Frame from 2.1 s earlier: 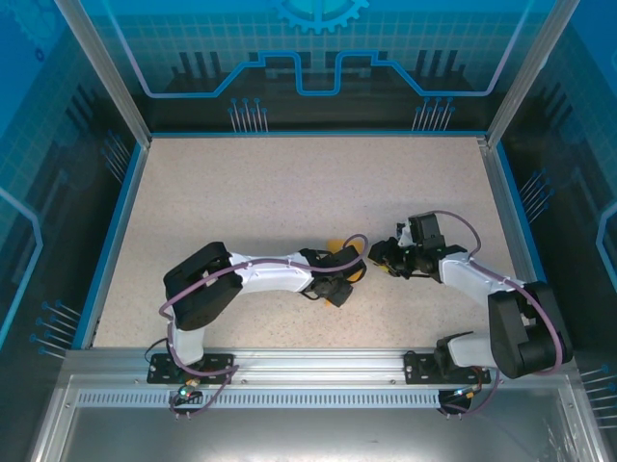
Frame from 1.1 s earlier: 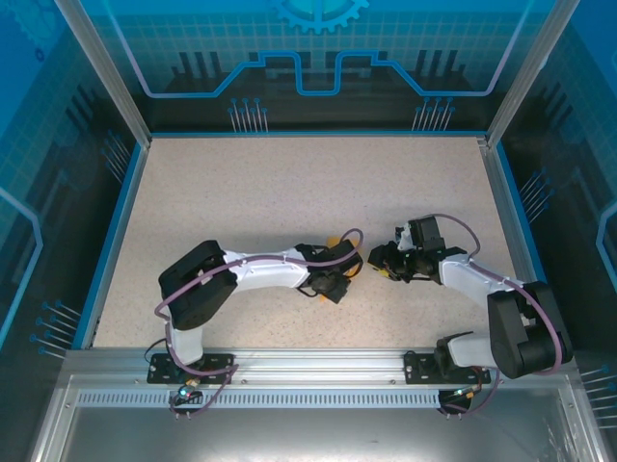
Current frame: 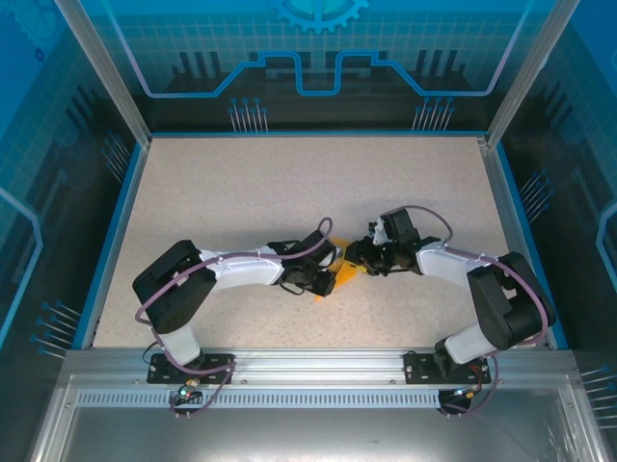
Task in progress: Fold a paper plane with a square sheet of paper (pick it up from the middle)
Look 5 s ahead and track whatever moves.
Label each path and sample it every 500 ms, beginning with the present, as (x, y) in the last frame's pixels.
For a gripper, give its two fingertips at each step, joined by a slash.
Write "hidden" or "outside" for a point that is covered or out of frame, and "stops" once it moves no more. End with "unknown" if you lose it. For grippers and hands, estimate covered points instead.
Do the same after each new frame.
robot's left gripper: (327, 287)/(329, 287) (329, 286)/(331, 287) (328, 286)/(333, 288) (317, 273)/(324, 275) (318, 280)/(321, 281) stops
robot's right gripper: (344, 259)/(352, 264) (338, 262)/(346, 267) (342, 267)/(344, 269) (345, 269)/(347, 269) (346, 269)/(347, 270) (345, 269)/(347, 270) (341, 266)/(345, 269) (337, 271)/(340, 272) (333, 270)/(335, 271) (330, 270)/(332, 271) (328, 269)/(330, 270)

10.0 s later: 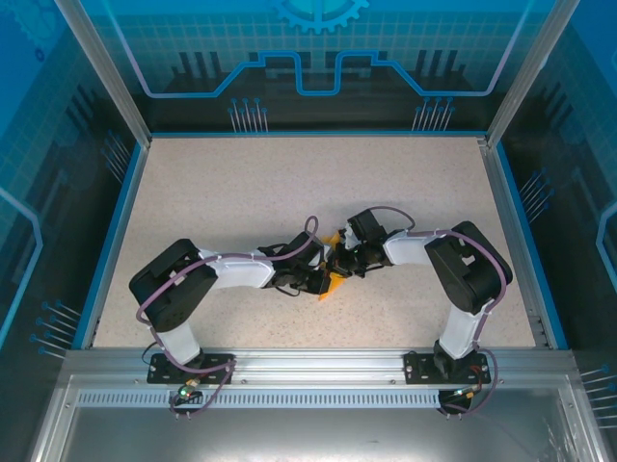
robot's left gripper: (326, 286)/(326, 286) (321, 289)/(321, 289) (310, 293)/(310, 293) (323, 292)/(323, 292) (324, 297)/(324, 297) (321, 295)/(321, 295) (320, 296)/(320, 296) (322, 292)/(322, 292) (325, 286)/(325, 286) (322, 289)/(322, 289) (322, 290)/(322, 290)

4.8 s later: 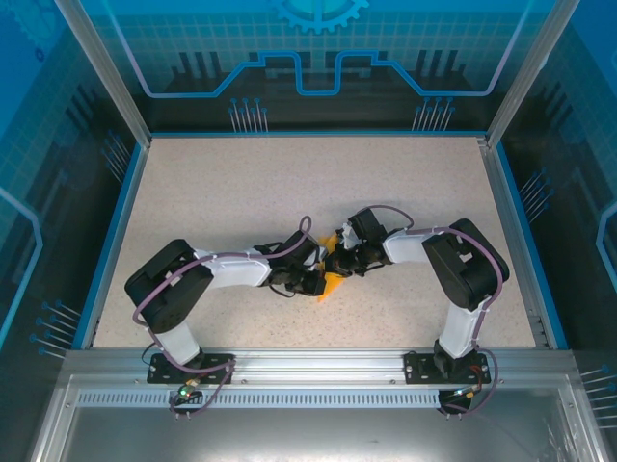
orange folded paper: (332, 264) (333, 264) (335, 266) (337, 266) (341, 264) (344, 264) (347, 263) (348, 262) (346, 263) (343, 264) (340, 266)
robot's right gripper: (325, 272)/(325, 272) (326, 272)/(326, 272) (329, 275)/(329, 276) (327, 276)/(327, 277) (336, 268)/(337, 268) (343, 261)/(344, 261) (354, 251)/(354, 251) (358, 247)/(358, 247) (371, 232)/(372, 233) (372, 228)/(374, 231) (351, 258)/(358, 262)

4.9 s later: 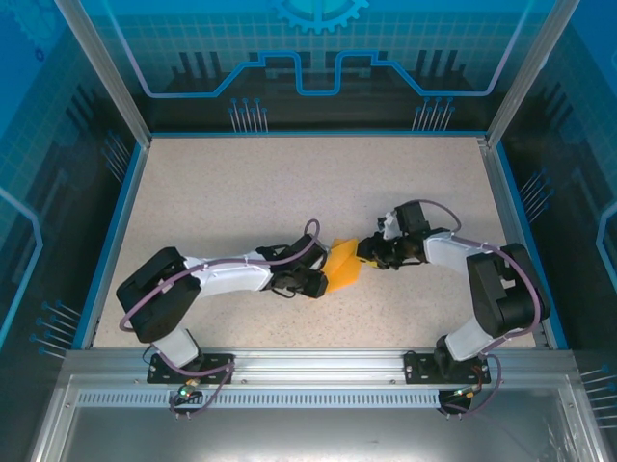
orange folded paper: (340, 266) (338, 267) (336, 268) (335, 267) (334, 259) (329, 235) (325, 211) (326, 208) (327, 209) (328, 211) (308, 200)
robot's left gripper: (315, 286)/(321, 288) (308, 280)/(319, 284) (309, 277)/(317, 280) (307, 278)/(315, 280) (296, 272)/(310, 273) (288, 254)/(303, 247) (298, 245)/(305, 233) (304, 234)/(306, 228) (306, 231)/(306, 230) (306, 231)/(306, 231) (287, 220)/(288, 220)
robot's right gripper: (356, 255)/(361, 259) (339, 263)/(347, 269) (331, 261)/(340, 267) (324, 261)/(331, 266) (327, 265)/(327, 265) (323, 232)/(323, 232) (320, 210)/(320, 210) (322, 207)/(322, 207) (324, 206)/(324, 206) (324, 205)/(326, 209) (338, 211)/(344, 219)

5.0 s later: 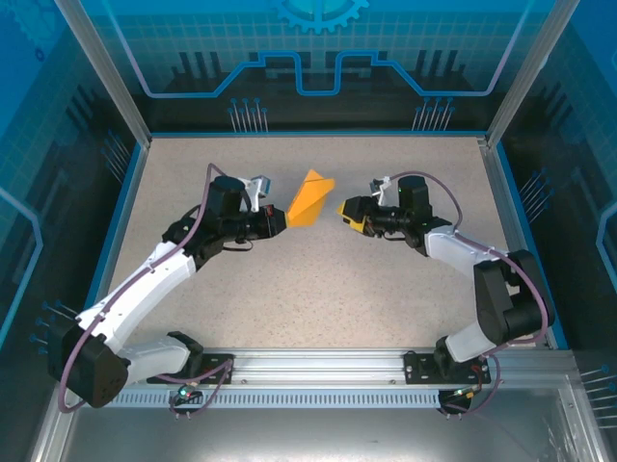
orange folded paper: (308, 200) (309, 215) (324, 246) (328, 253) (332, 251) (328, 254) (326, 254) (330, 256) stops
robot's left gripper: (287, 220)/(287, 220) (274, 223)/(274, 223) (312, 265)/(312, 265) (320, 275)/(321, 281) (314, 263)/(327, 282) (295, 271)/(304, 274) (287, 267)/(302, 266) (297, 265)/(311, 262) (307, 264)/(317, 260) (314, 265)/(319, 262) (317, 263)/(317, 263)
robot's right gripper: (338, 211)/(344, 219) (345, 216)/(353, 225) (352, 219)/(360, 227) (342, 247)/(347, 252) (343, 260)/(348, 264) (328, 268)/(331, 269) (325, 267)/(328, 268) (332, 273)/(334, 274) stops

